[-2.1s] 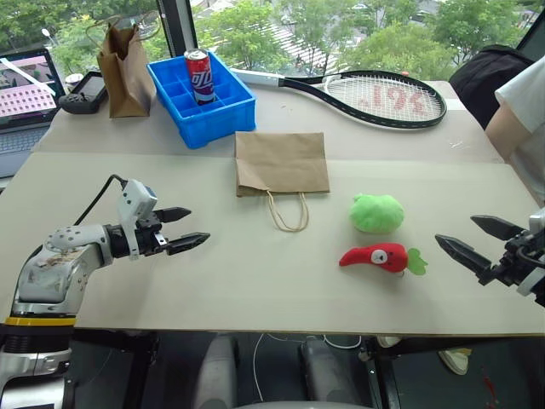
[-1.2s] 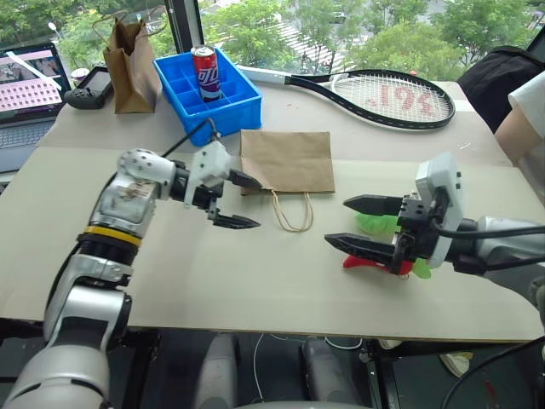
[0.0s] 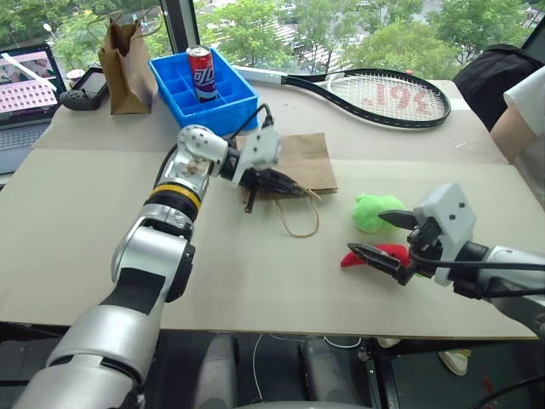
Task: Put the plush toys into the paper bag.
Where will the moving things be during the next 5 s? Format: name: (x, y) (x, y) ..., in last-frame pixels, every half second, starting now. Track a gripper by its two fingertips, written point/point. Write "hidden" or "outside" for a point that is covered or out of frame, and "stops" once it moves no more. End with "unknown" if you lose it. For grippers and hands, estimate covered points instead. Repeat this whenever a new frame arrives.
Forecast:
brown paper bag: (287, 166) (285, 185) (287, 200) (285, 194) (281, 183) (277, 173) (293, 184) (298, 188) (301, 190) (305, 197) (307, 199)
red chili plush toy: (385, 257) (383, 258) (384, 259) (385, 259) (386, 259) (387, 259) (390, 259) (405, 250) (480, 198) (420, 174) hidden
left gripper: (304, 191)/(302, 195) (311, 157)/(311, 161) (323, 158)/(322, 162) (322, 134)/(321, 138) (321, 108)/(321, 112) (320, 82)/(320, 86) (339, 103)/(338, 107) (344, 104)/(343, 109) (353, 111)/(352, 115) (368, 122)/(368, 126) (374, 118)/(374, 121)
right gripper: (377, 215)/(347, 245) (347, 224)/(327, 239) (301, 208)/(290, 213) (301, 203)/(290, 210) (307, 195)/(295, 203) (313, 187)/(301, 197) (404, 195)/(373, 221) (416, 240)/(394, 257) (486, 198)/(478, 204) (429, 169)/(423, 175) (351, 185)/(345, 197)

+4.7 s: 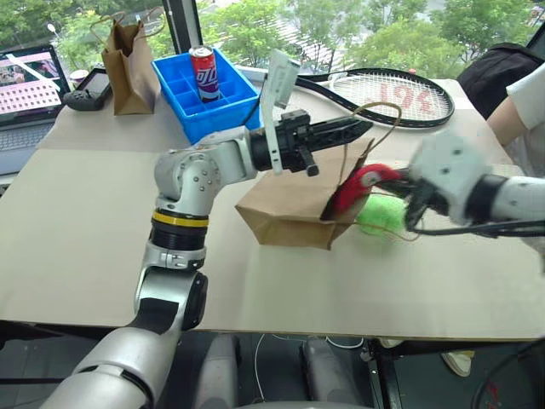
brown paper bag: (306, 198) (308, 200) (307, 198) (306, 199) (307, 200) (307, 201) (300, 201) (291, 209) (294, 211) stops
green plush toy: (381, 215) hidden (385, 216) (380, 216) (387, 210) (426, 191) (401, 179) (357, 193) hidden hidden hidden
left gripper: (372, 122)/(372, 125) (375, 115)/(375, 119) (374, 121)/(373, 124) (376, 128)/(375, 131) (377, 129)/(377, 132) (379, 129)/(378, 133) (378, 130)/(377, 133) (379, 131)/(379, 134) (383, 129)/(382, 132) (386, 127)/(386, 131) (387, 128)/(387, 132)
right gripper: (381, 176)/(375, 184) (331, 190)/(325, 205) (372, 161)/(351, 188) (415, 173)/(387, 192) (422, 196)/(402, 203) (456, 182)/(445, 185) (429, 172)/(422, 176) (376, 184)/(368, 189) (363, 194)/(351, 203) (350, 205)/(334, 216) (377, 231)/(368, 242)

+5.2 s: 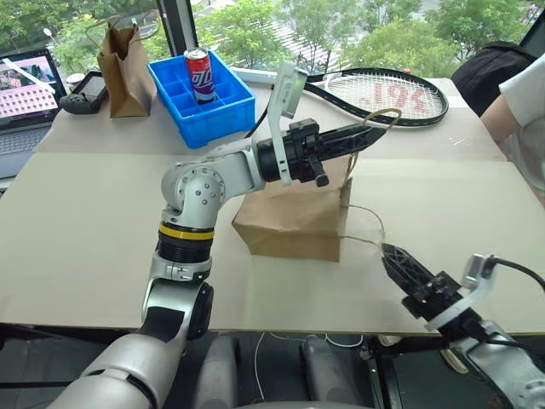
brown paper bag: (295, 210) (300, 210) (305, 188) (307, 179) (309, 193) (311, 189) (312, 189) (310, 192) (311, 192) (314, 193) (300, 223)
green plush toy: hidden hidden (313, 199) (304, 188) (304, 199) (307, 197) (307, 197) hidden hidden hidden hidden
left gripper: (387, 129)/(386, 132) (382, 125)/(381, 129) (324, 88)/(324, 93) (301, 77)/(301, 81) (301, 105)/(301, 109) (239, 110)/(257, 126) (251, 160)/(262, 186) (284, 177)/(295, 206) (289, 176)/(298, 196) (282, 177)/(284, 181) (261, 205)/(263, 208)
right gripper: (382, 244)/(382, 258) (368, 215)/(364, 230) (396, 101)/(391, 109) (336, 58)/(332, 63) (351, 121)/(346, 126) (390, 137)/(387, 141) (359, 194)/(353, 200) (318, 203)/(313, 207) (328, 215)/(323, 218) (359, 234)/(353, 237) (390, 246)/(385, 248)

